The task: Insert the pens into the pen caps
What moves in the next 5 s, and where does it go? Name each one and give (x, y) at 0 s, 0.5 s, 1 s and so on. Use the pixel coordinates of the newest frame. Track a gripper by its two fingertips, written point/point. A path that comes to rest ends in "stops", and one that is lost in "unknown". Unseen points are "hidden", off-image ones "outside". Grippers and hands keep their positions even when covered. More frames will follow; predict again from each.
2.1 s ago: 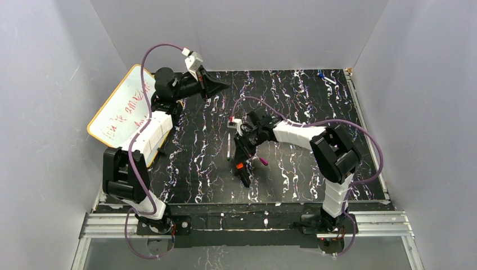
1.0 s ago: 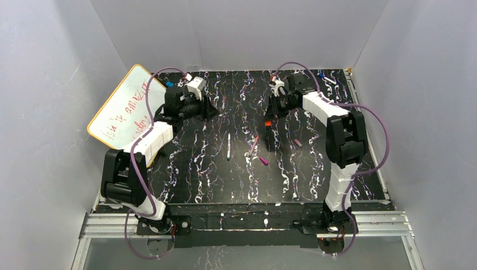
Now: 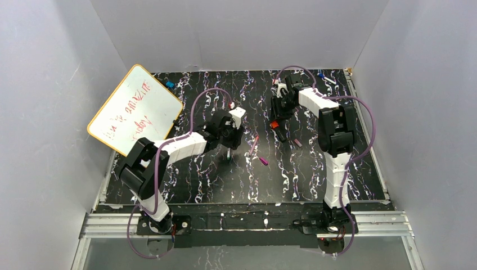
pink pen: (254, 145) (254, 145) (254, 145) (254, 145) (250, 145) (241, 120) (236, 114) (233, 115) (232, 116) (232, 118) (229, 125)
robot's left gripper: (233, 138)/(240, 143) (231, 136)/(239, 142) (209, 125)/(218, 129) (204, 127)/(214, 132) (205, 127)/(216, 133) (226, 133)/(234, 138) (235, 129)/(240, 133) (237, 130)/(240, 132) (236, 131)/(237, 131) (236, 135)/(236, 136) (230, 138)/(231, 139)
robot's right gripper: (270, 122)/(276, 121) (269, 111)/(277, 111) (257, 131)/(268, 136) (253, 138)/(261, 142) (253, 140)/(253, 140) (243, 108)/(243, 108) (238, 107)/(238, 107) (232, 113)/(232, 113) (232, 113)/(232, 113) (227, 108)/(245, 113) (286, 106)/(302, 116)

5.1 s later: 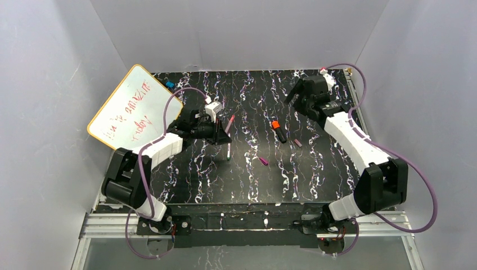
translucent pink pen cap: (297, 142) (297, 142) (297, 142) (297, 142) hidden (311, 130) (313, 127) (316, 123) (319, 119) (322, 114) (323, 113)
robot's right gripper: (286, 100)/(302, 110) (299, 121)/(310, 137) (303, 132)/(300, 144) (302, 136)/(299, 145) (301, 138)/(299, 144) (303, 133)/(301, 138) (333, 108)/(328, 120) (319, 117)/(315, 128) (318, 114)/(314, 124) (326, 118)/(321, 126) (330, 97)/(327, 111)

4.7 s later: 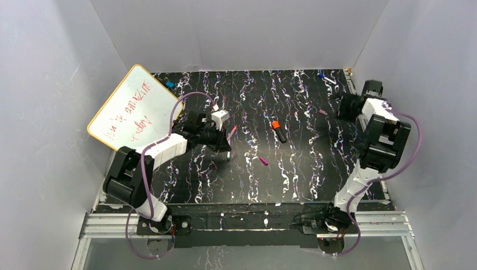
robot's right gripper: (330, 98)/(327, 112) (314, 59)/(326, 60) (316, 92)/(327, 89) (318, 99)/(330, 100) (322, 104)/(333, 105) (322, 112)/(332, 115) (320, 115)/(329, 118) (319, 115)/(328, 118) (318, 112)/(327, 117) (322, 114)/(327, 117) (324, 116)/(324, 116)

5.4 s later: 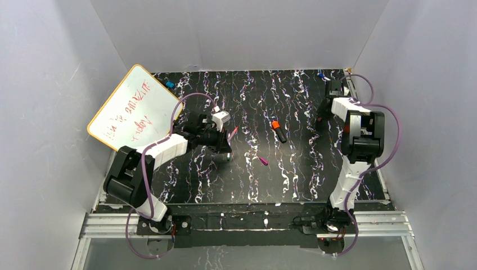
pink pen: (232, 136) (237, 135) (243, 131) (241, 129) stops
translucent pink pen cap: (319, 119) (282, 109) (254, 104) (249, 95) (242, 102) (240, 105) (239, 107) (240, 110) stops
robot's left gripper: (230, 149)/(231, 150) (243, 153)/(244, 154) (250, 146)/(250, 147) (250, 142)/(251, 143) stops
robot's right gripper: (321, 117)/(321, 117) (275, 101)/(276, 101) (253, 101)/(253, 101) (249, 95)/(249, 95) (242, 103)/(242, 103) (239, 105)/(239, 105) (240, 107)/(240, 107) (241, 111)/(242, 111) (241, 107)/(241, 107) (239, 110)/(239, 110) (238, 111)/(239, 111)

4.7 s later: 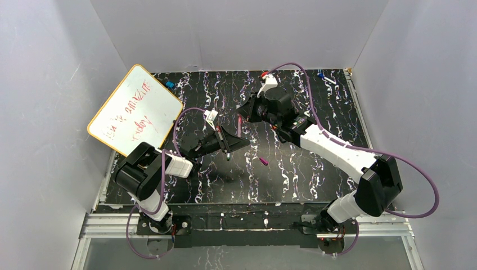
pink pen: (239, 126) (239, 127) (238, 127) (240, 119) (240, 114) (237, 109) (233, 101) (234, 101) (236, 105) stops
translucent pink pen cap: (239, 111) (239, 112) (238, 113) (240, 108) (241, 105) (239, 100) (235, 92) (236, 92) (237, 97) (238, 101) (238, 101)
robot's left gripper: (250, 141)/(250, 142) (248, 140)/(249, 141) (248, 141)/(248, 141) (251, 129)/(251, 130) (247, 128)/(247, 128) (247, 124)/(247, 126) (244, 123)/(244, 125) (241, 111)/(242, 112) (243, 116)/(243, 117) (244, 119)/(245, 120) (245, 119)/(245, 121)
robot's right gripper: (238, 110)/(239, 110) (238, 112)/(239, 112) (238, 113)/(239, 113) (240, 106)/(240, 106) (240, 104)/(240, 104) (241, 103)/(241, 103) (238, 107)/(239, 107) (224, 137)/(239, 132) (235, 120)/(252, 111) (237, 90)/(253, 82) (229, 92)/(241, 83)

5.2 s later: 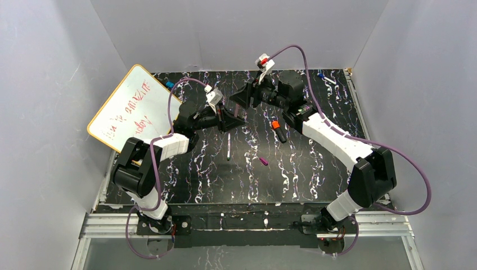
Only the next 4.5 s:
pink pen: (237, 109) (237, 109) (238, 102) (238, 101) stops
robot's left gripper: (245, 120)/(245, 121) (245, 119)/(245, 121) (245, 112)/(246, 113) (246, 111)/(246, 112) (245, 110)/(246, 112) (245, 110)/(245, 112) (244, 110)/(245, 112) (244, 111)/(245, 113) (243, 107)/(244, 109) (242, 106)/(243, 108)
robot's right gripper: (230, 96)/(238, 90) (235, 93)/(235, 93) (236, 87)/(236, 87) stops

